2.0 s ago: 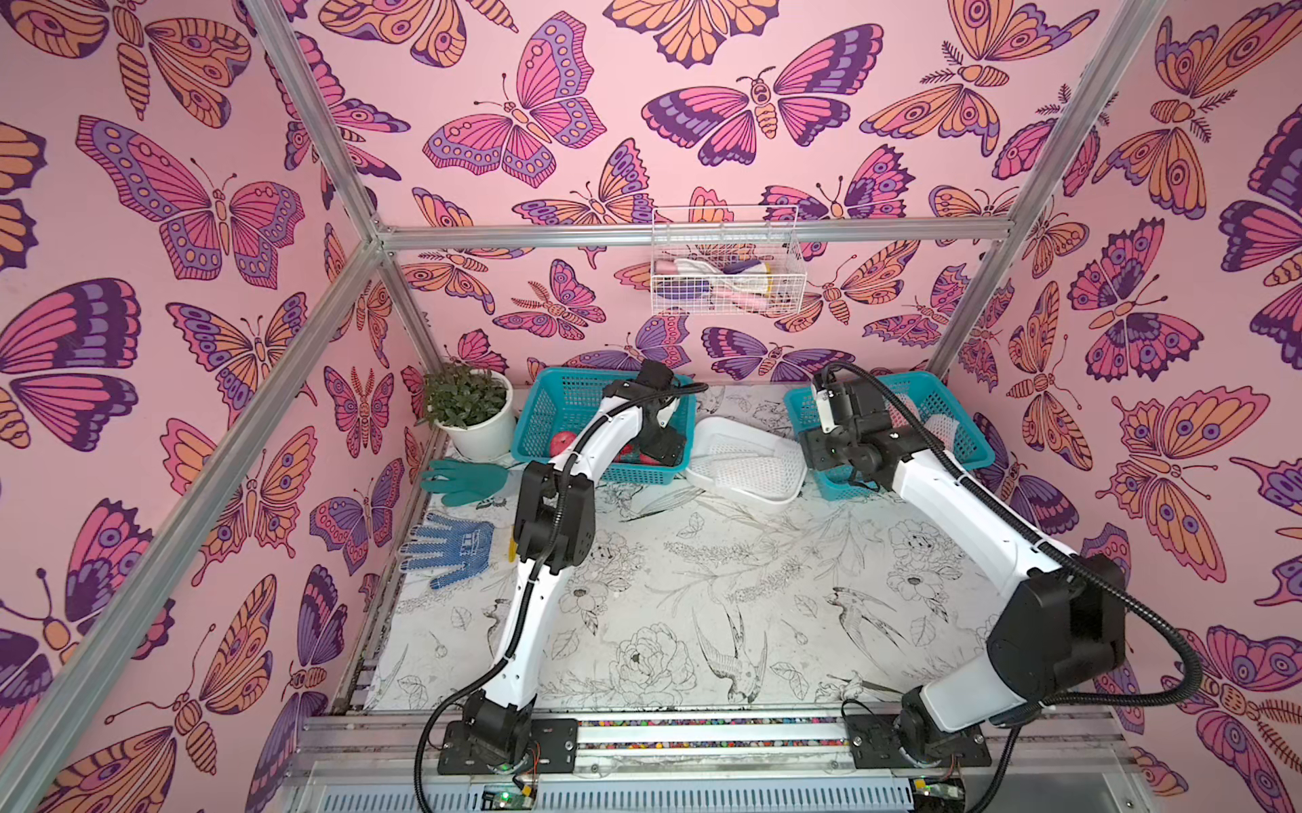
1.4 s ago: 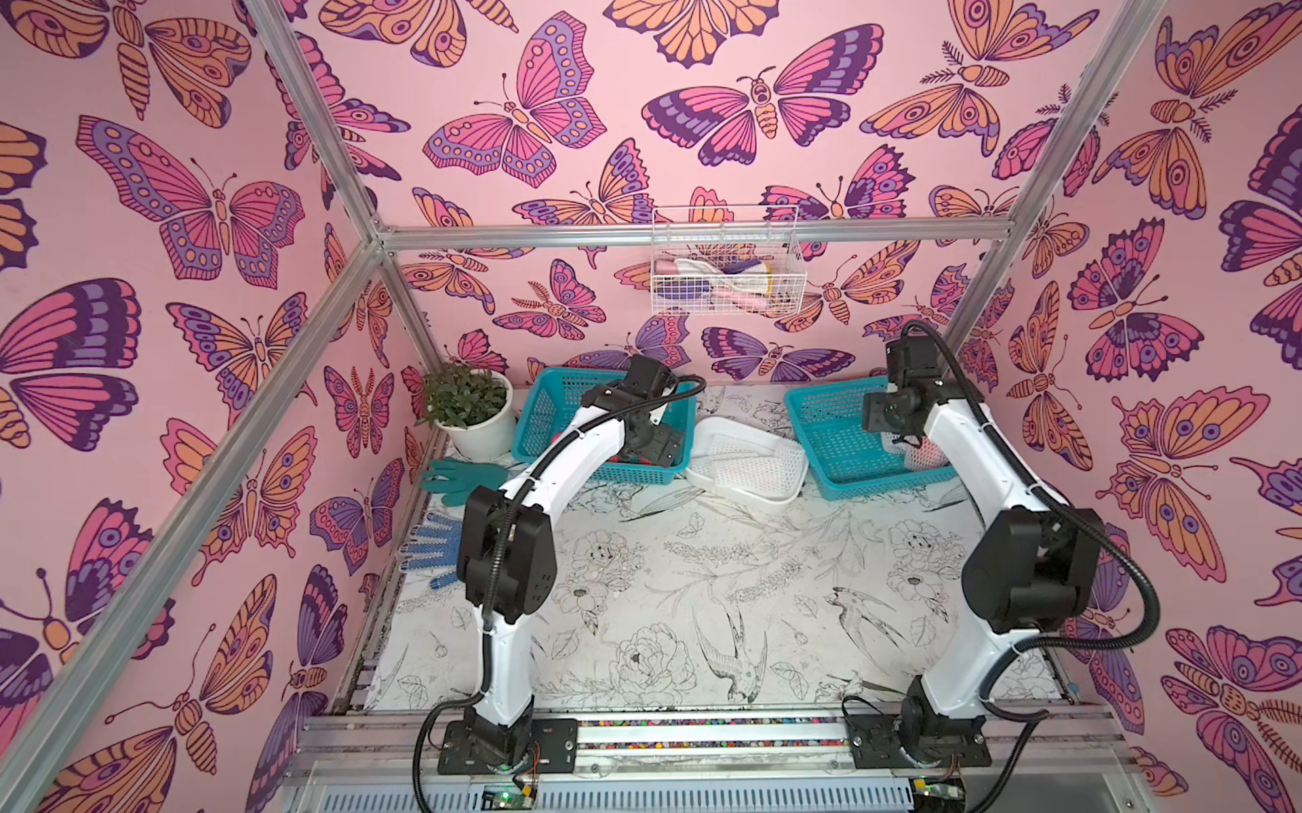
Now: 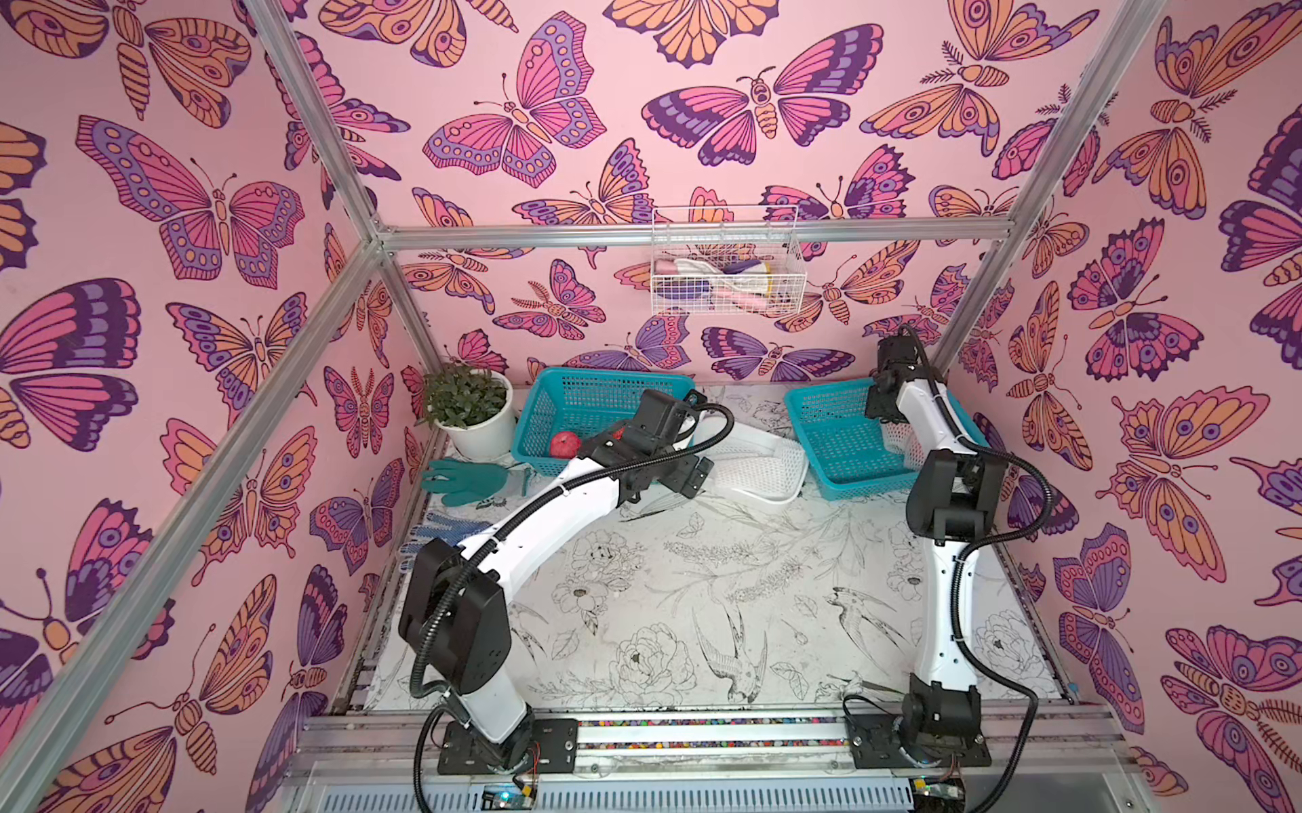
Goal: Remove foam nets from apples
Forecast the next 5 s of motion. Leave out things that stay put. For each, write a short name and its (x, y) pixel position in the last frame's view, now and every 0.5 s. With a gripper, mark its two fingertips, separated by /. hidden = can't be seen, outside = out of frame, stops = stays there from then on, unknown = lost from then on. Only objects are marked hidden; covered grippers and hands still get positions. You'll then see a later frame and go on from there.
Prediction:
red apple: (897, 435) (897, 435) (896, 436) (896, 436) (895, 437) (891, 434) (885, 420) (872, 428) (867, 443) stops
white foam net: (897, 435) (897, 435) (896, 436) (896, 436) (895, 437) (891, 434) (885, 418) (872, 426) (867, 441) stops
robot's left gripper: (657, 440)/(701, 469) (659, 443)/(703, 472) (658, 449)/(701, 479) (658, 450)/(701, 480) (661, 453)/(703, 483) (661, 454)/(702, 483) (658, 462)/(699, 492) (676, 463)/(717, 497) (688, 465)/(728, 501) stops
robot's right gripper: (880, 411)/(914, 416) (886, 408)/(907, 412) (869, 400)/(891, 406) (871, 396)/(905, 404) (877, 419)/(913, 426) (881, 417)/(906, 423) (879, 395)/(904, 405) (865, 412)/(890, 423) (860, 423)/(886, 435) (856, 430)/(890, 445) (851, 429)/(894, 446)

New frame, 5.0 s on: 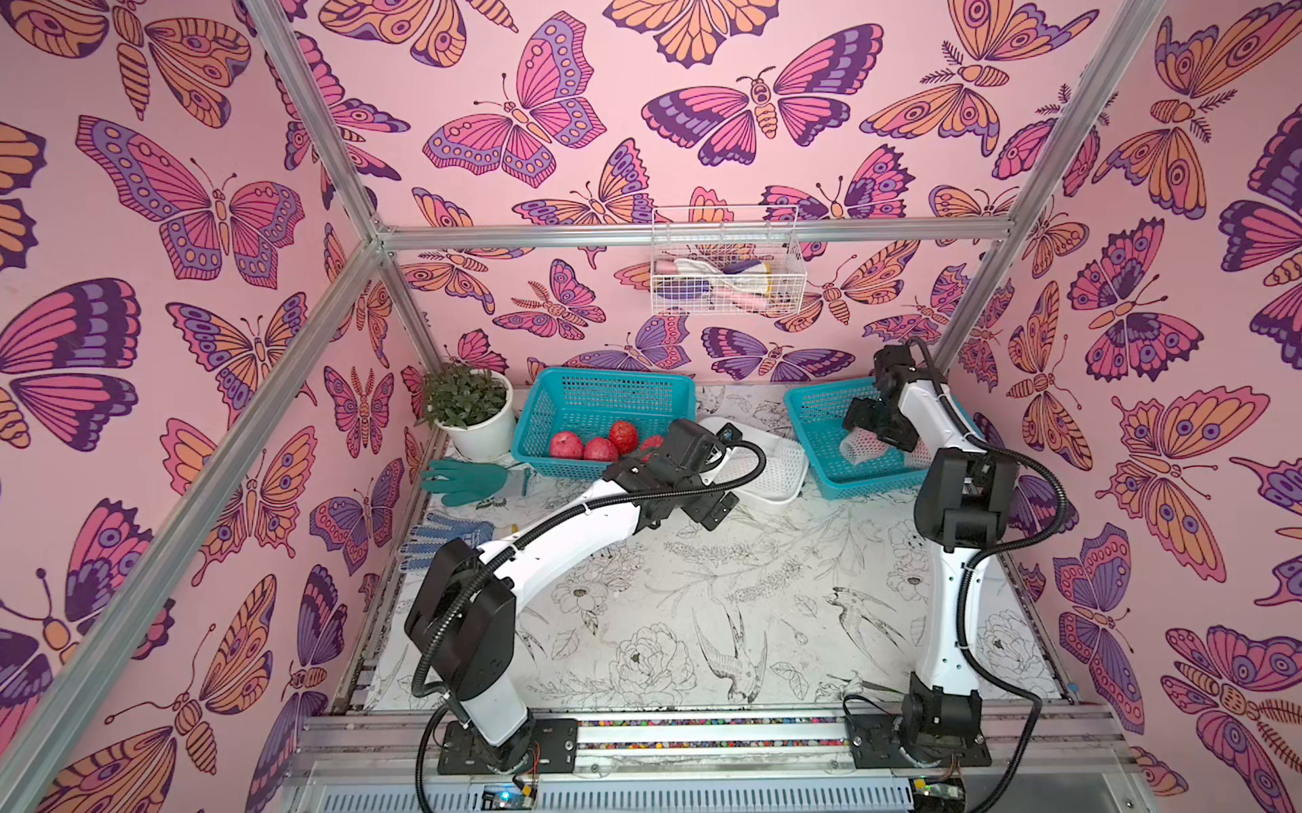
red apple: (863, 445) (863, 445) (858, 442) (853, 439) (849, 435) (814, 475) (804, 497) (795, 510) (775, 540) (757, 570) (748, 572)
white foam net: (863, 445) (863, 445) (858, 442) (853, 439) (849, 435) (812, 475) (803, 497) (796, 509) (778, 538) (761, 568) (750, 571)
robot's left gripper: (688, 464)/(728, 501) (689, 464)/(728, 501) (690, 465)/(729, 502) (715, 468)/(748, 504) (753, 463)/(778, 487) (765, 495)/(783, 511) (770, 495)/(787, 509) (776, 501)/(785, 508) (763, 529)/(764, 530) (743, 563)/(744, 564) (736, 564)/(737, 565)
robot's right gripper: (852, 429)/(894, 446) (851, 430)/(886, 446) (855, 429)/(883, 443) (862, 402)/(890, 419) (844, 411)/(872, 431) (800, 454)/(828, 474) (795, 474)/(822, 495) (783, 493)/(810, 514) (764, 511)/(789, 533) (746, 551)/(769, 576) (740, 543)/(773, 580)

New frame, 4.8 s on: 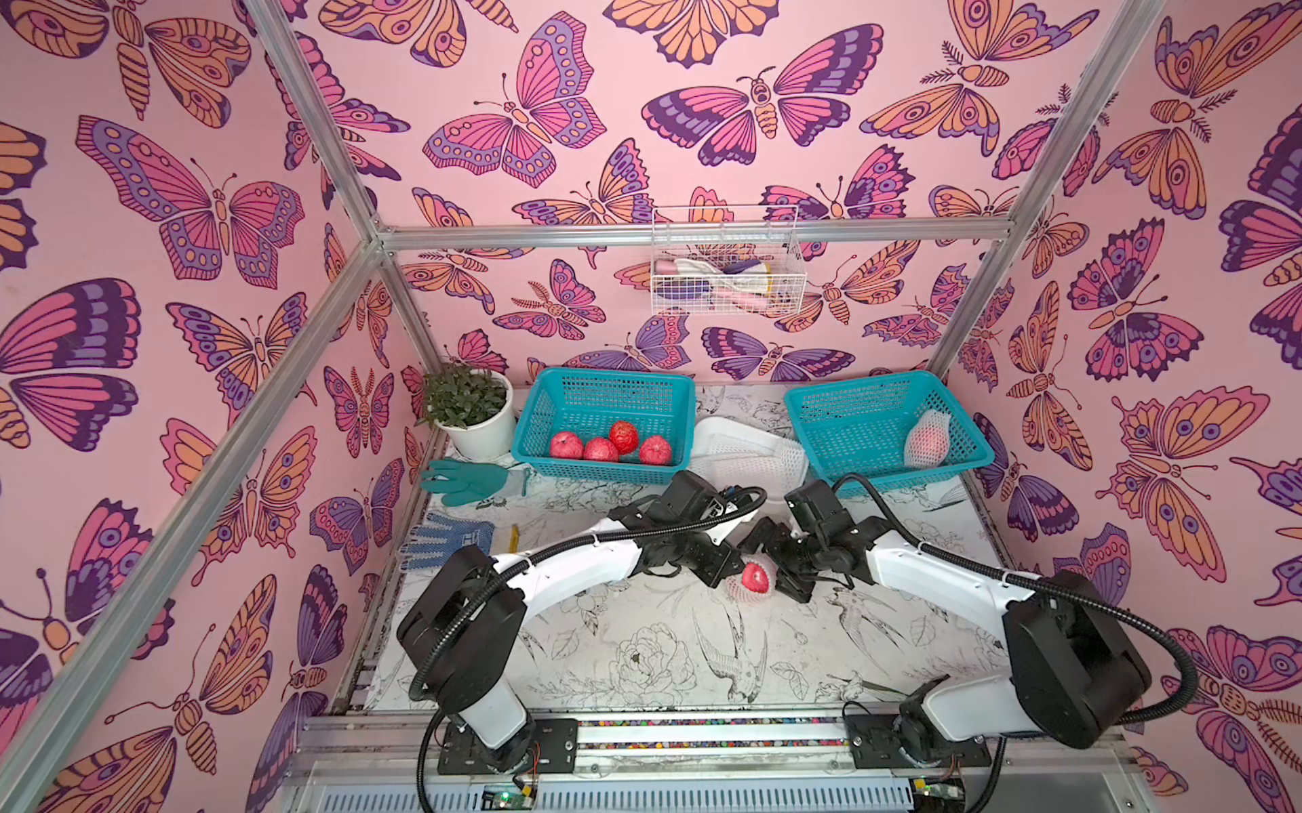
red apple: (755, 577) (734, 562) (714, 548) (709, 546) (708, 547) stops
white foam net: (757, 575) (736, 562) (714, 549) (708, 547) (706, 547) (704, 551) (704, 543) (712, 507) (747, 422) (732, 407) (718, 420)
robot's left gripper: (741, 567)/(742, 568) (722, 551)/(722, 552) (700, 529)/(701, 529) (697, 526)/(698, 526) (698, 526)/(699, 526) (699, 526)/(700, 526) (698, 518)/(700, 518) (669, 494)/(703, 500) (642, 486)/(681, 496) (644, 503)/(681, 511) (640, 507)/(676, 513)
robot's right gripper: (738, 549)/(772, 585) (753, 516)/(785, 552) (756, 520)/(791, 526) (722, 564)/(750, 534) (702, 557)/(724, 528) (702, 545)/(710, 532) (706, 530)/(707, 529) (715, 509)/(716, 508) (753, 419)/(754, 419) (734, 406)/(735, 406) (717, 419)/(718, 419)

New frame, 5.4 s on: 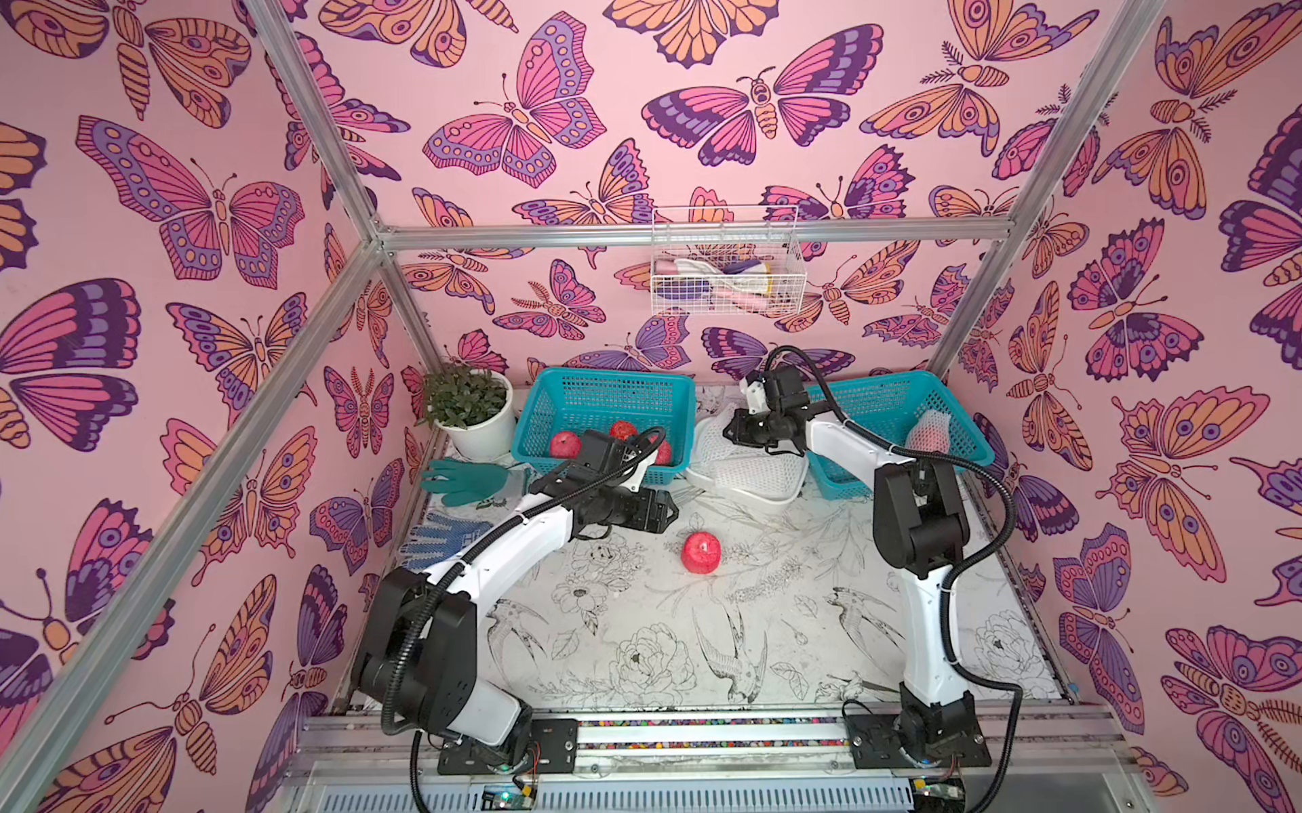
robot's left gripper: (641, 508)/(676, 514) (643, 508)/(677, 514) (643, 505)/(678, 511) (646, 506)/(681, 513) (647, 506)/(681, 513) (649, 507)/(683, 514) (651, 508)/(685, 516) (651, 511)/(686, 520) (657, 522)/(695, 540) (660, 530)/(698, 553) (673, 534)/(712, 566)
robot's right gripper: (723, 432)/(728, 433) (728, 425)/(758, 427) (729, 425)/(765, 426) (733, 428)/(773, 426) (727, 423)/(768, 415) (736, 429)/(778, 419) (740, 434)/(759, 428) (738, 450)/(755, 447) (738, 450)/(767, 446) (732, 442)/(765, 438) (748, 425)/(789, 419)

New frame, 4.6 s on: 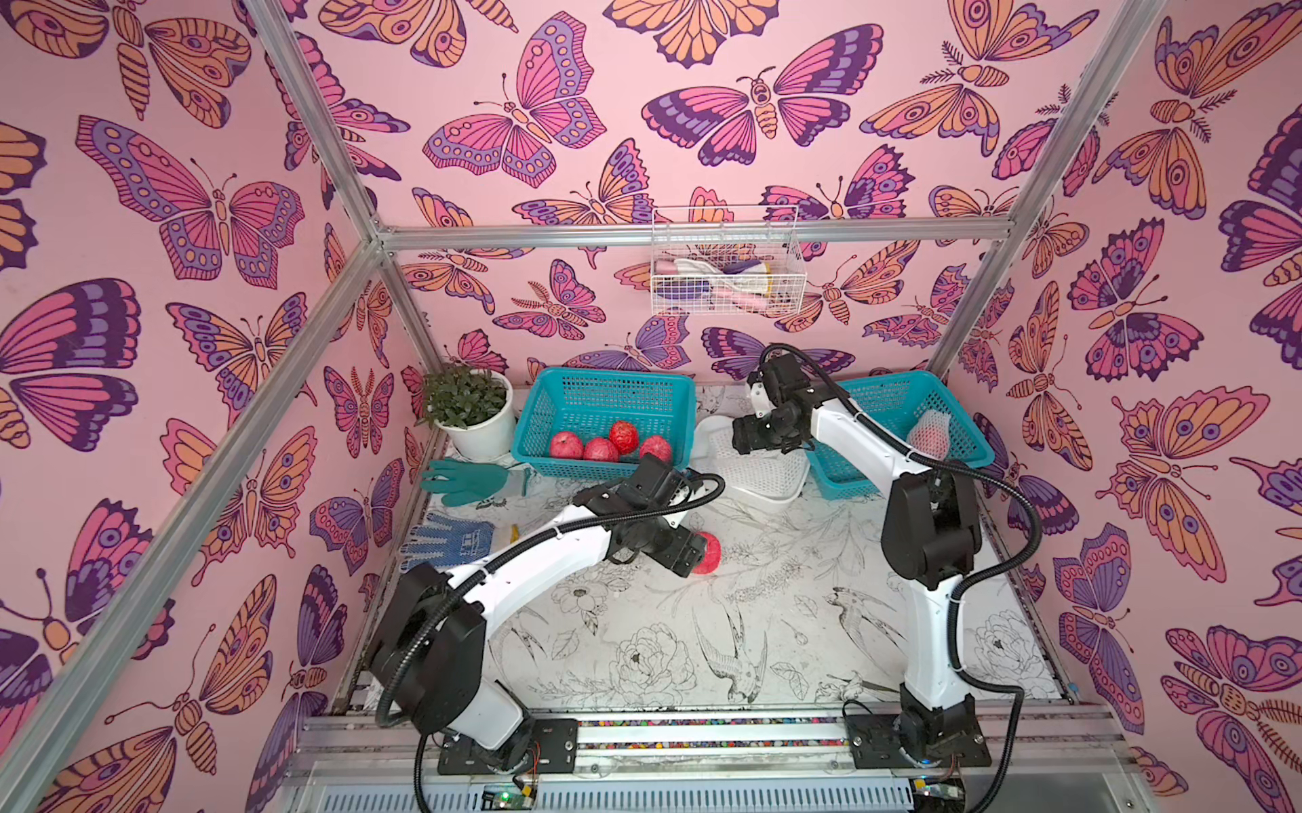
red apple: (700, 551) (703, 553) hidden hidden (684, 517) (617, 437) hidden (588, 427) stops
robot's left gripper: (663, 534)/(701, 558) (677, 534)/(715, 568) (686, 539)/(715, 572) (689, 542)/(712, 568) (671, 492)/(698, 515) (597, 423)/(626, 432) (569, 412)/(598, 417) (575, 420)/(603, 425) (572, 426)/(608, 433) (569, 406)/(610, 414) (563, 414)/(608, 421)
robot's right gripper: (733, 443)/(766, 439) (757, 430)/(800, 423) (788, 439)/(835, 434) (790, 443)/(837, 439) (796, 443)/(844, 440) (803, 450)/(850, 445) (807, 441)/(854, 437) (801, 443)/(847, 440) (808, 442)/(854, 440) (847, 424)/(897, 427) (890, 405)/(943, 412)

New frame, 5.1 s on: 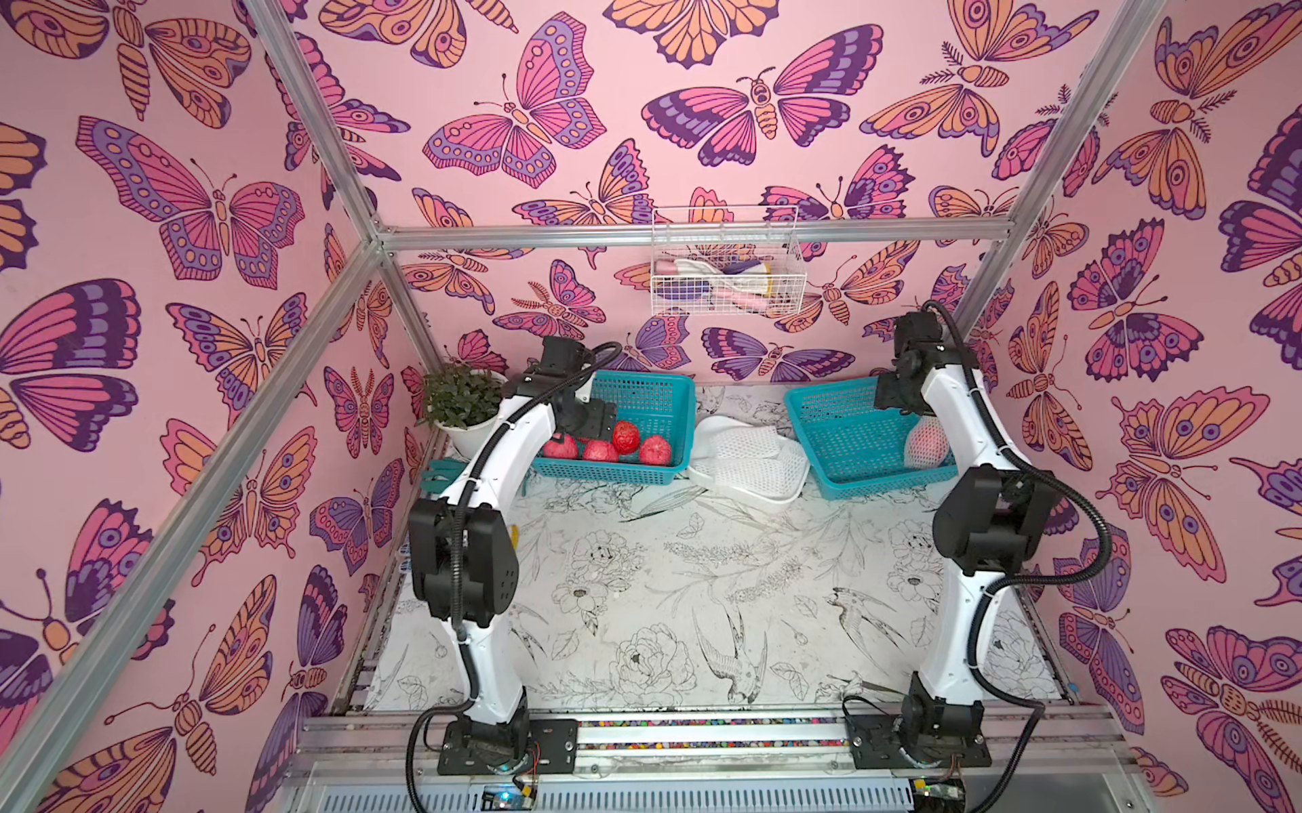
apple wrapped in foam net: (928, 439) (928, 439) (928, 441) (926, 443) (897, 437) (895, 433) (901, 432) (901, 436) (900, 435) (891, 418) (881, 392)
robot's left gripper: (566, 421)/(611, 427) (594, 443)/(641, 449) (615, 438)/(660, 449) (617, 433)/(663, 444) (621, 436)/(664, 449) (620, 435)/(662, 449) (621, 436)/(663, 450) (621, 438)/(663, 451) (620, 441)/(662, 454) (626, 448)/(666, 461) (653, 451)/(693, 467)
robot's right gripper: (892, 401)/(944, 409) (903, 417)/(952, 428) (910, 422)/(957, 439) (902, 428)/(945, 449) (869, 431)/(905, 450) (876, 415)/(912, 440) (884, 408)/(919, 436) (889, 423)/(917, 443) (888, 425)/(911, 440) (880, 404)/(904, 418) (856, 391)/(882, 398)

